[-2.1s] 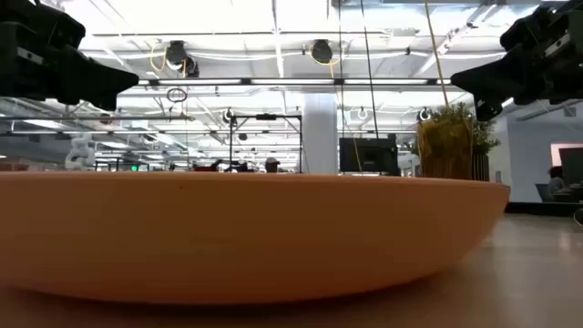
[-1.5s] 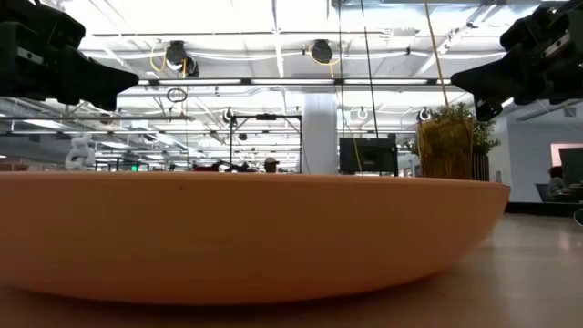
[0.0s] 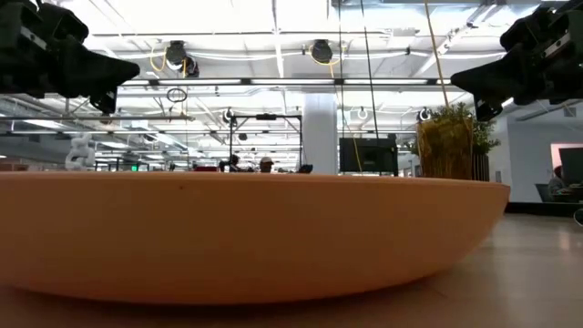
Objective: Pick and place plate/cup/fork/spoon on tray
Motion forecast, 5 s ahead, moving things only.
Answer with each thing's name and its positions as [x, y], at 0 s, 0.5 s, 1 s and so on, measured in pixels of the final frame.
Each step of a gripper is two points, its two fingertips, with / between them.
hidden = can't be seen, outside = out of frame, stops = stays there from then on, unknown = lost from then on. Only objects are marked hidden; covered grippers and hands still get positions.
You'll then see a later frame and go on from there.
amber faceted cup: [445, 177] [445, 177] [445, 177] [445, 177] [445, 177] [445, 177] [445, 177] [445, 177] [445, 177] [445, 175] [440, 166]
robot's left gripper: [138, 70]/[137, 69] outside outside outside outside outside outside outside outside outside outside
robot's right gripper: [456, 90]/[456, 90] [456, 90]/[456, 90] [454, 76]/[454, 76] [463, 16]/[463, 16] outside outside [420, 48]/[420, 48] [447, 88]/[441, 87] [457, 110]/[449, 107] [469, 126]/[463, 125] [443, 119]/[443, 119]

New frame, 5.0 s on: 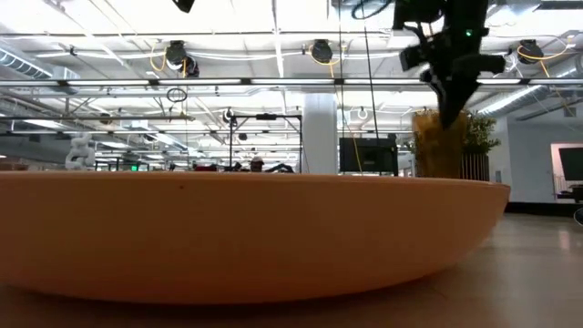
amber faceted cup: [440, 166] [381, 104] [321, 99] [286, 110] [280, 130] [288, 148] [292, 165] [287, 168] [282, 169] stops
robot's right gripper: [443, 119]/[443, 119] [390, 74]/[390, 74] [333, 78]/[333, 78] [299, 91]/[299, 91] [297, 105]/[297, 105] [306, 130]/[306, 130] [307, 141]/[307, 141] [300, 137]/[299, 137] [295, 135]/[294, 134] [285, 113]/[286, 111] [263, 101]/[263, 103]

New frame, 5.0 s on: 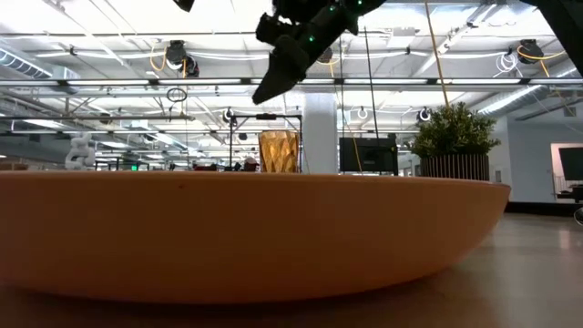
robot's left gripper: outside outside outside outside outside outside [231, 25]/[230, 24] [170, 107]/[158, 103] [96, 165]/[25, 167] [72, 180]/outside [63, 201]/[25, 210]
robot's right gripper: [263, 101]/[263, 103] [270, 144]/[271, 144] [273, 148]/[273, 148] [282, 152]/[282, 152] [289, 154]/[289, 154] [291, 136]/[291, 136] [315, 86]/[315, 86] [348, 48]/[348, 48] [360, 74]/[360, 74] stops

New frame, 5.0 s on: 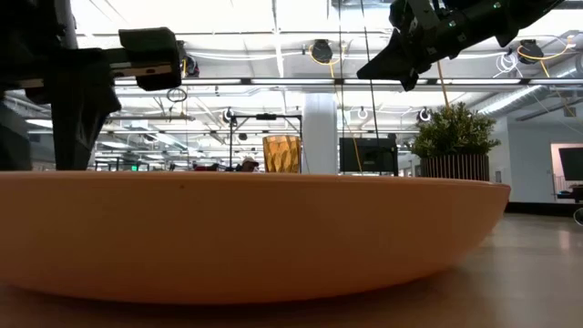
orange plate: [228, 234] [281, 157] [279, 120] [240, 109] [207, 154] [198, 180] [213, 186] [213, 199] stops
robot's left gripper: [63, 201]/[25, 210] [121, 183]/[119, 184] [161, 82]/[159, 82] [169, 102]/[169, 102] [166, 143]/[166, 143] [173, 173]/[173, 173] [187, 182]/[187, 182] [199, 179]/[197, 180] [188, 161]/[187, 162] [159, 134]/[160, 133] [95, 143]/[99, 142]

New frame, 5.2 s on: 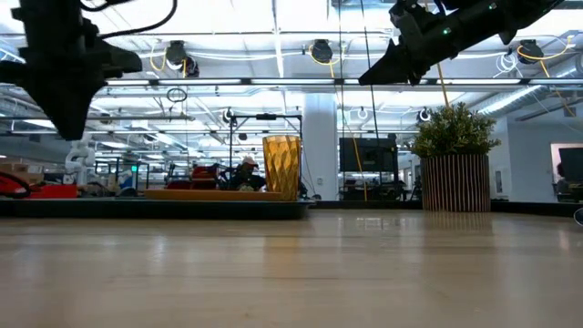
fork with red handle: hidden hidden hidden hidden hidden hidden [3, 218] [9, 205] [16, 189] [36, 170] [77, 155]
robot's left gripper: [71, 141]/[76, 141] outside outside outside outside outside outside outside outside [45, 169]/[51, 170] [102, 147]/[107, 148]
robot's right gripper: [363, 79]/[363, 79] [359, 72]/[359, 72] [367, 94]/[367, 94] [369, 88]/[369, 88] [369, 88]/[369, 88] [369, 88]/[369, 88] [369, 89]/[369, 89] [369, 89]/[369, 89] [369, 89]/[369, 89] [369, 89]/[369, 89] [363, 75]/[363, 75]

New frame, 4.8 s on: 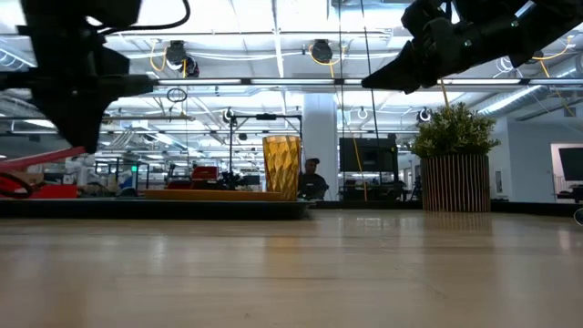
fork with red handle: [59, 156] [103, 154] [116, 182] [124, 193] hidden hidden hidden hidden hidden hidden hidden
robot's left gripper: [84, 152]/[90, 153] [117, 153]/[122, 154] [128, 178]/[133, 179] [131, 190]/[136, 190] [138, 193]/[143, 194] [144, 206]/[148, 206] [141, 206]/[151, 206] [146, 195]/[159, 195] [126, 190]/[139, 192] [131, 188]/[144, 190] [130, 198]/[140, 200]
robot's right gripper: [365, 81]/[365, 81] [363, 73]/[363, 73] [374, 71]/[374, 71] [377, 64]/[377, 64] [377, 64]/[377, 64] [377, 64]/[377, 64] [377, 64]/[377, 64] [376, 62]/[376, 62] [377, 56]/[377, 56] [380, 49]/[380, 49] [380, 49]/[380, 49]

